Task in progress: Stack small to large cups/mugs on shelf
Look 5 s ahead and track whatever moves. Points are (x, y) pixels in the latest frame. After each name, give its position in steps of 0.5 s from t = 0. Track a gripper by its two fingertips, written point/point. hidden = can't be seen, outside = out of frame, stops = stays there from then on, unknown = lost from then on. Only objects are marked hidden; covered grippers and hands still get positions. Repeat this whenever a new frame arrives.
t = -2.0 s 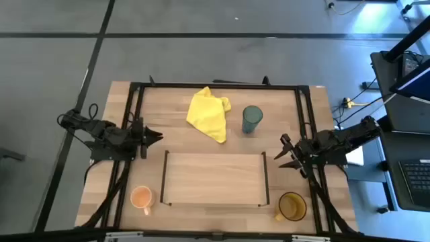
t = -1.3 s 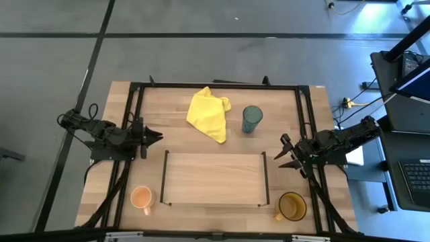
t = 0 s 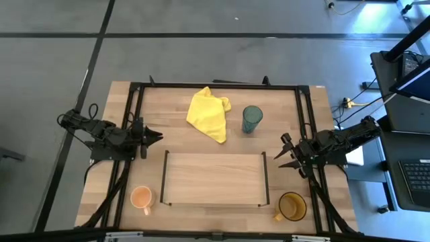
robot's right gripper: (278, 167)/(274, 160) (284, 157)/(279, 150) (321, 137)/(312, 131) (319, 135)/(310, 130) (292, 105)/(294, 101) (271, 112)/(279, 109) (259, 107)/(265, 103) (264, 106)/(269, 104) (260, 111)/(265, 108) (255, 113)/(260, 110) (258, 113)/(261, 111)

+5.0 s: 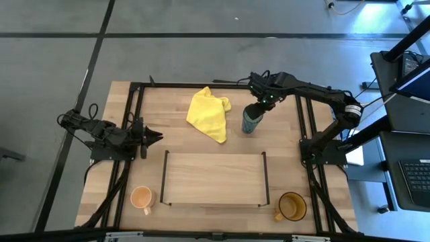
teal glass cup: (251, 119) (253, 118) (249, 116) (251, 153) (253, 179) (255, 172) (258, 169) (257, 169) (256, 170) (254, 173) (248, 174)
robot's right gripper: (258, 113)/(261, 111) (260, 110)/(260, 110) (257, 108)/(258, 108) (259, 144)/(259, 143) (258, 166)/(258, 165) (259, 156)/(260, 154) (256, 158)/(257, 157) (254, 161)/(254, 159) (253, 160)/(253, 156) (248, 165)/(248, 161) (247, 164)/(247, 162)

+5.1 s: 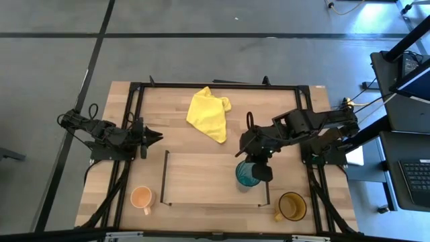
robot's right gripper: (246, 163)/(246, 162) (244, 161)/(244, 160) (246, 164)/(246, 161) (248, 164)/(247, 159) (264, 145)/(266, 140) (291, 162)/(294, 158) (295, 190)/(297, 186) (294, 193)/(296, 188) (298, 198)/(302, 188) (293, 194)/(298, 186) (297, 197)/(301, 188)

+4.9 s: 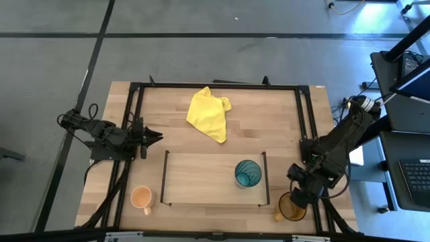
large mustard yellow mug: (291, 206) (291, 205) (292, 204) (290, 200) (288, 192) (287, 178) (285, 162) (278, 146) (269, 140) (263, 134) (256, 128)
robot's right gripper: (296, 196)/(300, 188) (295, 199)/(300, 190) (295, 196)/(300, 189) (296, 192)/(297, 191) (292, 187)/(292, 186) (296, 172)/(297, 172) (294, 160)/(295, 160) (286, 145)/(287, 146) (277, 141)/(279, 141) (271, 134)/(272, 134) (263, 128)/(264, 128)

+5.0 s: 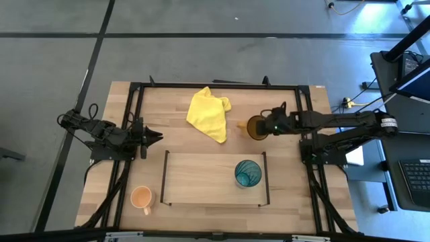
large mustard yellow mug: (256, 128) (253, 118) (245, 112) (234, 111) (232, 110) stops
robot's left gripper: (163, 135)/(163, 138) (163, 135)/(163, 138) (163, 135)/(163, 138) (163, 135)/(163, 138) (163, 134)/(163, 137) (163, 133)/(163, 136) (160, 121)/(161, 123) (167, 132)/(166, 134) (178, 119)/(179, 122) (201, 117)/(201, 120) (205, 113)/(206, 116)
robot's right gripper: (263, 128)/(264, 128) (259, 115)/(260, 114) (251, 108)/(252, 107) (238, 104)/(238, 103) stops

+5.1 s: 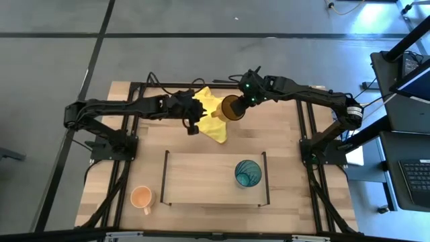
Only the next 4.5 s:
robot's left gripper: (207, 111)/(207, 114) (208, 108)/(208, 111) (209, 111)/(210, 114) (209, 114)/(209, 117) (209, 110)/(210, 116) (212, 117)/(213, 124) (211, 112)/(213, 119) (212, 110)/(214, 116) (216, 111)/(217, 118) (216, 110)/(218, 116)

